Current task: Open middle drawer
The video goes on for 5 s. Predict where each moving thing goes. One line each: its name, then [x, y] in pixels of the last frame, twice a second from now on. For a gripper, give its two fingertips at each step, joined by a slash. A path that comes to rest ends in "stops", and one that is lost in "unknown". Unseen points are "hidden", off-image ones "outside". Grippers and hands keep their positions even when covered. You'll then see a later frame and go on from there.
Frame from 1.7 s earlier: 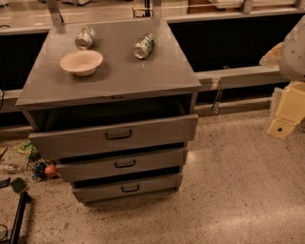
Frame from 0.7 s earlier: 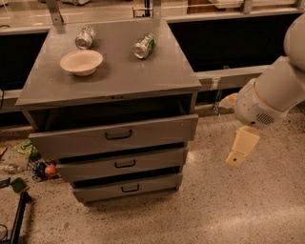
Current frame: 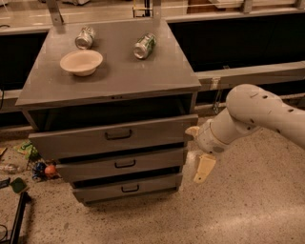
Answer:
grey drawer with black handle: [122, 161] [122, 161] [122, 161] [122, 161] [122, 161] [122, 161] [122, 161] [122, 161] [122, 161] [122, 166] [122, 168]
robot gripper: [186, 131]/[197, 182] [178, 136]/[190, 184] [170, 140]/[183, 183] [162, 143]/[175, 182] [158, 144]/[169, 181] [156, 144]/[165, 181] [153, 144]/[161, 181] [154, 146]/[160, 180] [154, 148]/[156, 175] [154, 158]/[156, 167] [155, 162]/[156, 170]

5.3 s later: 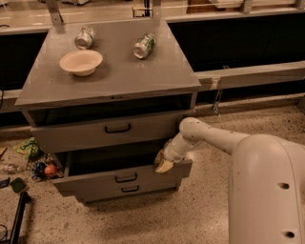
grey drawer with black handle: [122, 169] [123, 172] [123, 173] [123, 173] [123, 173] [123, 173] [123, 173] [123, 173] [123, 173] [123, 173] [123, 175]
robot gripper: [155, 164]/[156, 171] [156, 167]/[157, 172] [155, 155]/[162, 185] [159, 165]/[165, 190] [160, 169]/[165, 187] [160, 169]/[163, 180] [159, 170]/[161, 173] [157, 167]/[159, 170] [155, 164]/[156, 167] [153, 164]/[155, 167] [152, 171]/[155, 174]

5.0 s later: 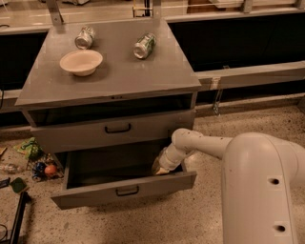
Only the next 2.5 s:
grey drawer with black handle: [123, 175] [124, 179] [124, 181] [125, 184] stops
robot gripper: [152, 171]/[155, 174] [154, 177]/[156, 180] [153, 179]/[155, 182] [151, 179]/[153, 182] [150, 179]/[151, 182] [156, 169]/[157, 172]

